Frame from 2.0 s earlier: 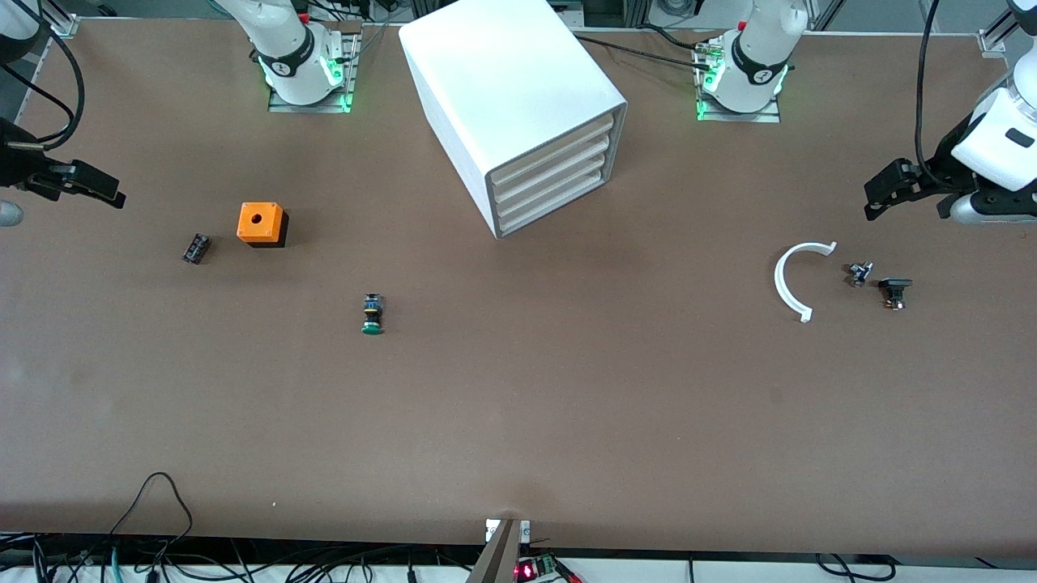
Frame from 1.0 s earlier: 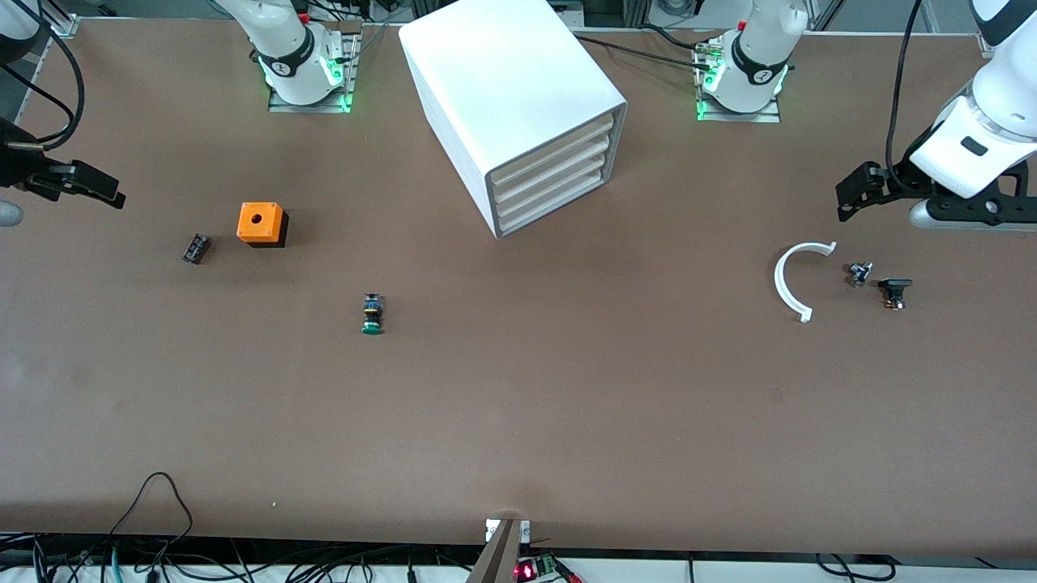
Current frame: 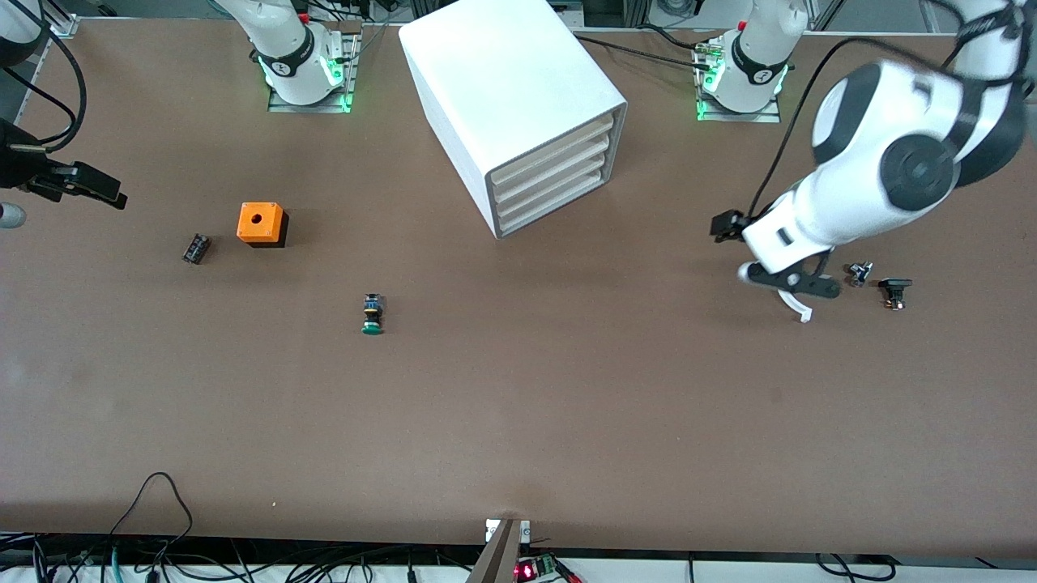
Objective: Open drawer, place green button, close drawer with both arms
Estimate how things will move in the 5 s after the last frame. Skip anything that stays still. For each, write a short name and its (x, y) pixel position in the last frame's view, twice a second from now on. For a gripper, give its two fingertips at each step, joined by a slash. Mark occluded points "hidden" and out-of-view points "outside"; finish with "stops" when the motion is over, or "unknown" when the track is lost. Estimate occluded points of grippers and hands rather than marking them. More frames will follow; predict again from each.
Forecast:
white drawer: (525, 149) (525, 149) (525, 149) (525, 149) (526, 151) (542, 173) (569, 208) stops
robot's left gripper: (718, 237)/(771, 248) (633, 249)/(673, 260) (580, 218)/(609, 227) (551, 180)/(575, 191) (549, 177)/(565, 183) (579, 214)/(587, 218) (603, 245)/(616, 251) (676, 295)/(705, 308) (778, 232)/(831, 261) (844, 180)/(912, 199) (848, 188)/(916, 200)
robot's right gripper: (62, 196)/(121, 203) (62, 196)/(121, 203) (97, 214)/(152, 219) (166, 257)/(219, 256) (256, 288)/(305, 284) (313, 300)/(358, 293) (333, 309)/(375, 301) (351, 307)/(392, 297) (364, 306)/(382, 301) (364, 318)/(379, 314) (358, 327)/(374, 319)

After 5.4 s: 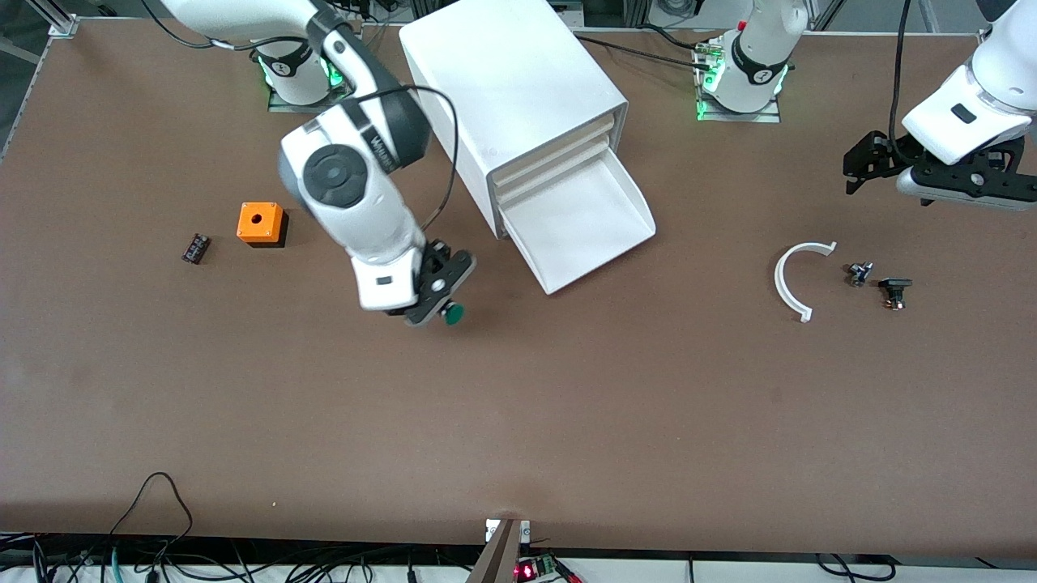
green push button: (447, 304) (499, 272) (551, 239) (567, 227) (570, 224) (572, 223) (572, 223) (572, 223) (572, 223) (572, 223) (545, 182)
white drawer: (572, 214) (572, 214) (572, 214) (572, 214) (572, 214) (572, 214) (572, 214) (572, 214) (572, 214) (572, 214) (542, 170)
robot's left gripper: (850, 189)/(919, 200) (857, 191)/(926, 200) (856, 192)/(924, 201) (858, 192)/(926, 202) (852, 193)/(920, 203) (847, 196)/(915, 207) (827, 222)/(893, 235) (701, 288)/(755, 295) (626, 314)/(670, 312) (601, 285)/(641, 283) (568, 233)/(608, 237)
robot's right gripper: (422, 307)/(435, 293) (489, 282)/(493, 266) (546, 250)/(544, 235) (553, 244)/(550, 229) (557, 238)/(553, 224) (562, 239)/(558, 211) (542, 235)/(542, 192) (449, 274)/(471, 227) (300, 325)/(353, 291) (280, 298)/(337, 301) (136, 284)/(198, 301)

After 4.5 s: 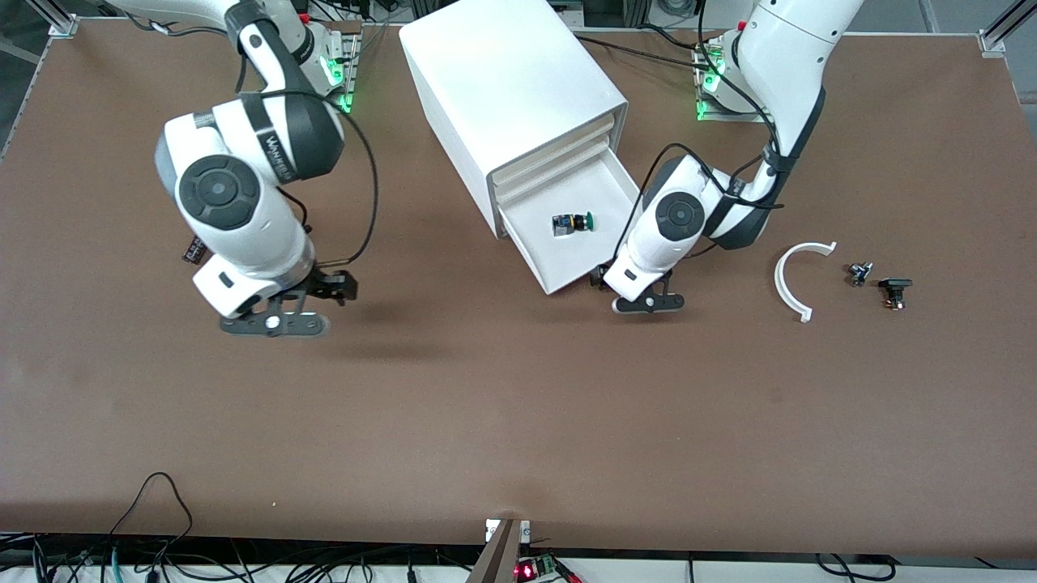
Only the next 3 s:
green push button: (572, 223) (545, 182) hidden hidden hidden hidden hidden
white drawer: (572, 214) (542, 171) (531, 157) (525, 149) stops
robot's left gripper: (601, 286)/(641, 283) (568, 233)/(608, 238) (558, 205)/(597, 212) (566, 222)/(608, 228) (672, 268)/(722, 265) (817, 204)/(884, 212) (845, 177)/(915, 187)
robot's right gripper: (281, 298)/(338, 300) (137, 284)/(198, 301) (90, 250)/(154, 267) (37, 234)/(99, 245) (50, 214)/(110, 224) (60, 201)/(119, 210) (64, 203)/(122, 212)

